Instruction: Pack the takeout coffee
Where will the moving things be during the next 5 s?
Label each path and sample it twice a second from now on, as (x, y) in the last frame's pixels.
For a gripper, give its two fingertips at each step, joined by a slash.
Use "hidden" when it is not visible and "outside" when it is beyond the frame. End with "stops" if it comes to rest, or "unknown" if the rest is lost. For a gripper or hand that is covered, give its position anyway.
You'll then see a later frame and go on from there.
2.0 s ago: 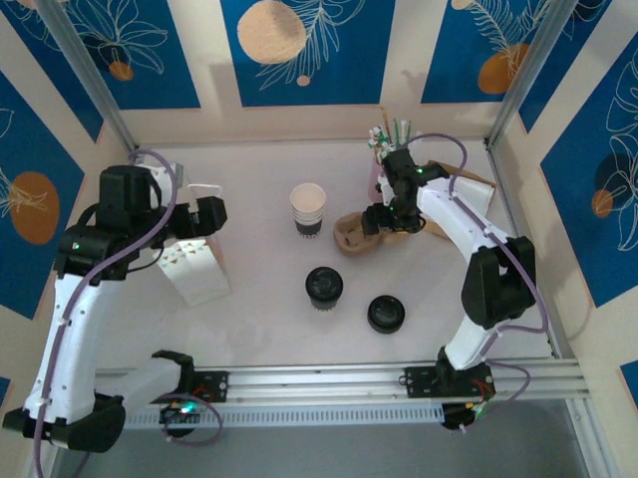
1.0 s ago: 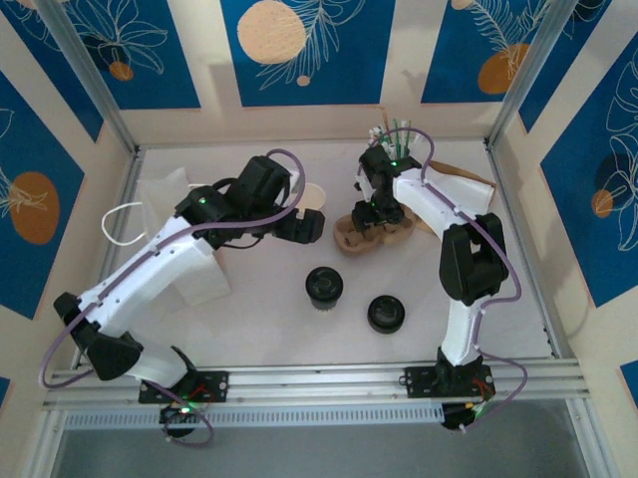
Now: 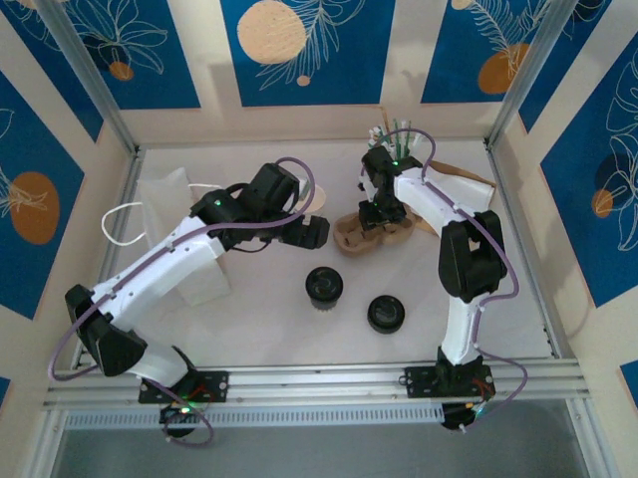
brown pulp cup carrier: (374, 228) (373, 227) (373, 227) (373, 227) (373, 227) (373, 227) (373, 227) (373, 227) (370, 225) (368, 218) (367, 210)
robot's left gripper: (285, 224)/(322, 233) (284, 225)/(322, 234) (284, 226)/(321, 235) (352, 206)/(386, 223) (364, 224)/(394, 239) (364, 222)/(394, 236) (364, 223)/(393, 237) (364, 223)/(393, 237) (362, 224)/(393, 238) (354, 214)/(389, 226) (312, 210)/(345, 212)
robot's right gripper: (369, 227)/(381, 223) (369, 225)/(381, 221) (368, 222)/(385, 218) (417, 220)/(428, 228) (417, 216)/(422, 223) (413, 217)/(417, 224) (410, 217)/(414, 224) (408, 217)/(412, 223) (408, 220)/(408, 220) (409, 213)/(409, 213) (410, 205)/(410, 205)

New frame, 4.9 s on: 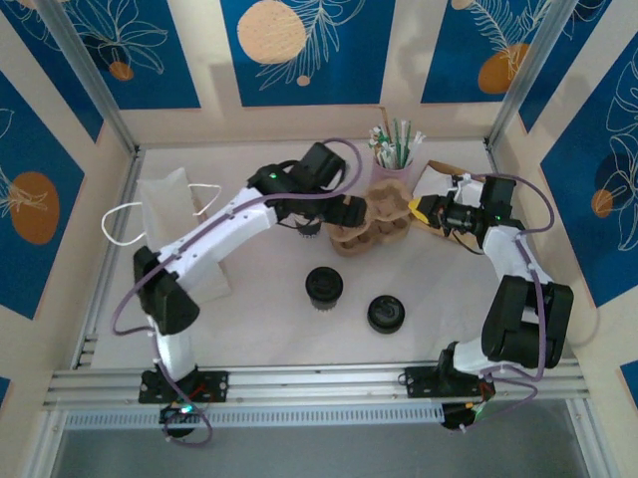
robot's left gripper: (322, 207)/(358, 214) (309, 210)/(327, 203) (309, 210)/(321, 199) (317, 206)/(319, 203) (318, 206)/(318, 206) (316, 208)/(316, 208) (326, 211)/(326, 211) (327, 214)/(327, 214) (327, 214)/(327, 214) (320, 217)/(334, 211) (255, 188)/(290, 185)
robot's right gripper: (410, 205)/(410, 206) (406, 203)/(406, 203) (402, 203)/(402, 204) (401, 202)/(401, 203) (401, 204)/(401, 209) (406, 206)/(416, 221) (369, 213)/(390, 215) (360, 220)/(380, 219) (358, 220)/(374, 219) (360, 220)/(371, 219) (365, 218)/(375, 216)

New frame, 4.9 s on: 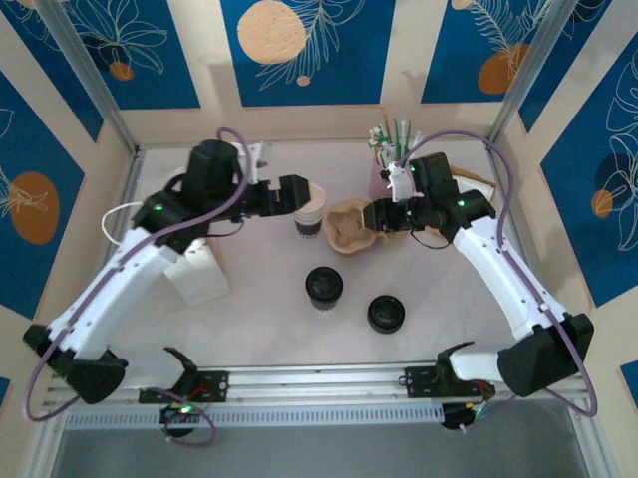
brown pulp cup carrier: (368, 221) (368, 220) (366, 218) (358, 216) (337, 218) (304, 221) (269, 227) (262, 230) (265, 236) (268, 236) (273, 233)
white paper bag with handles: (183, 237) (183, 237) (186, 236) (196, 232) (231, 237) (258, 243) (257, 241) (256, 241) (255, 240) (254, 238) (260, 240)
robot's left gripper: (279, 197)/(310, 192) (143, 208)/(188, 197) (140, 230)/(165, 218) (162, 221)/(162, 220) (208, 218)/(208, 218) (236, 223)/(236, 223) (237, 225)/(237, 225) (238, 226)/(238, 226) (240, 225)/(240, 225) (242, 225)/(242, 225) (247, 227)/(247, 227)
robot's right gripper: (364, 218)/(375, 217) (364, 215)/(374, 213) (365, 213)/(373, 210) (358, 211)/(366, 207) (343, 211)/(350, 205) (309, 215)/(314, 205) (273, 222)/(279, 210) (263, 227)/(268, 215) (270, 229)/(276, 218) (271, 233)/(278, 221) (274, 227)/(282, 216)

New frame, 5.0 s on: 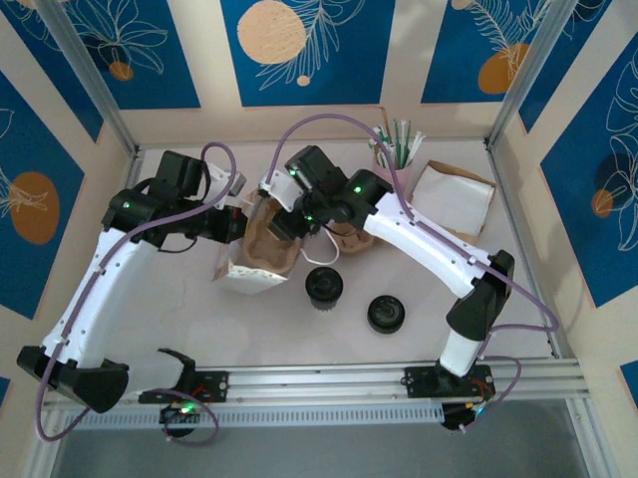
brown pulp cup carrier: (273, 233) (277, 229) (272, 229) (257, 224) (246, 215) (242, 216) (238, 213) (236, 208) (238, 203) (239, 202) (242, 197)
white paper bag with handles: (260, 240) (263, 242) (262, 242) (254, 241) (248, 239) (246, 239) (246, 238) (247, 235) (250, 232) (250, 230) (253, 226)
robot's left gripper: (247, 227)/(247, 227) (249, 230)/(249, 230) (244, 228)/(245, 228) (219, 223)/(239, 219) (169, 220)/(201, 207) (154, 250)/(173, 228) (185, 261)/(201, 242) (192, 257)/(208, 238) (200, 257)/(217, 239) (203, 256)/(220, 238) (205, 256)/(223, 239)
robot's right gripper: (274, 227)/(281, 216) (277, 220)/(285, 210) (272, 234)/(280, 223) (259, 228)/(266, 217) (250, 213)/(258, 202) (245, 213)/(253, 202) (238, 205)/(246, 192) (238, 204)/(245, 190) (242, 196)/(250, 183) (244, 200)/(252, 187) (245, 193)/(254, 181)

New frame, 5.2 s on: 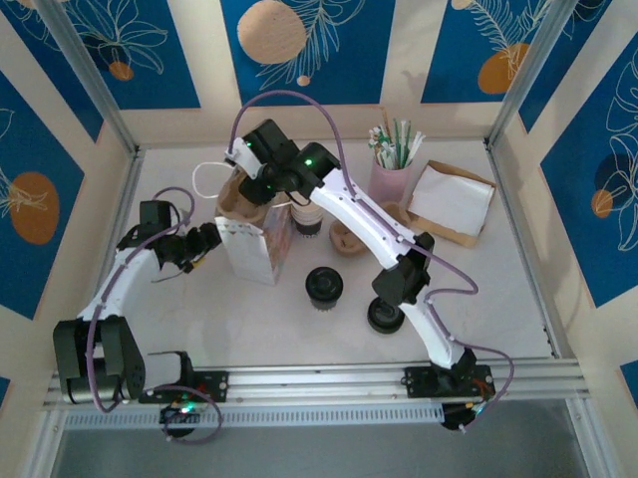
brown pulp cup carrier: (244, 194) (256, 212) (260, 222) (260, 225) (261, 226) (261, 226) (254, 227) (242, 229) (246, 236) (257, 243) (255, 246)
white paper bag with handles: (254, 223) (257, 221) (258, 220) (258, 220) (258, 219) (258, 219) (254, 219) (247, 218) (254, 224) (265, 231) (267, 234)
robot's left gripper: (206, 256)/(224, 239) (203, 251)/(222, 234) (199, 252)/(219, 234) (187, 240)/(211, 222) (163, 219)/(192, 200) (194, 192)/(227, 185) (229, 186)/(237, 186) (229, 189)/(229, 189) (235, 200)/(235, 200) (248, 209)/(248, 209) (262, 208)/(262, 208)
robot's right gripper: (248, 190)/(258, 177) (258, 198)/(267, 187) (251, 210)/(262, 192) (249, 194)/(267, 173) (281, 166)/(307, 160) (276, 169)/(300, 169) (289, 175)/(314, 175) (309, 184)/(336, 186) (321, 185)/(348, 187) (336, 190)/(360, 195) (310, 213)/(331, 212)

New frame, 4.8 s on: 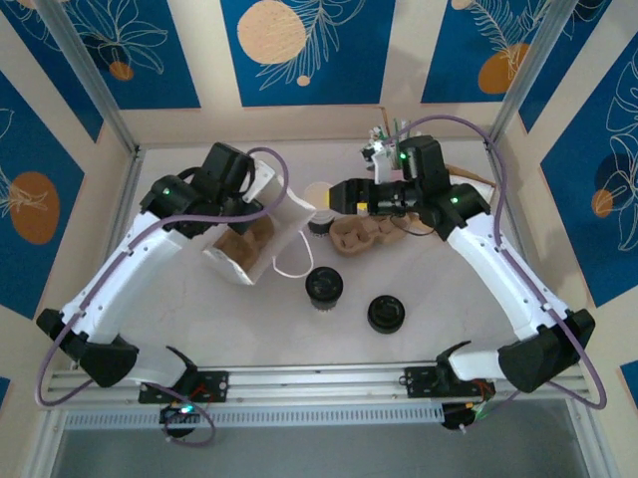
brown pulp cup carrier: (246, 241) (269, 253) (269, 242) (270, 236) (272, 246) (268, 248) (256, 247) (252, 254) (258, 261) (240, 248) (250, 252)
white paper bag with handles: (258, 228) (279, 243) (280, 245) (280, 245) (276, 242) (270, 236) (256, 235) (246, 238) (252, 247) (244, 237) (245, 237)
robot's left gripper: (247, 204)/(247, 204) (270, 217)/(270, 217) (272, 217)/(272, 217) (268, 214)/(268, 214) (267, 218)/(267, 218) (244, 211)/(244, 211) (224, 208)/(224, 208) (219, 203)/(219, 203) (222, 233)/(222, 233) (214, 202)/(215, 202) (216, 213)/(216, 213)
robot's right gripper: (325, 200)/(346, 200) (306, 229)/(328, 227) (316, 241)/(340, 235) (315, 264)/(333, 256) (309, 265)/(332, 254) (317, 237)/(346, 227) (323, 233)/(349, 229) (325, 233)/(351, 230) (325, 239)/(352, 237) (326, 241)/(353, 239) (333, 253)/(363, 251)

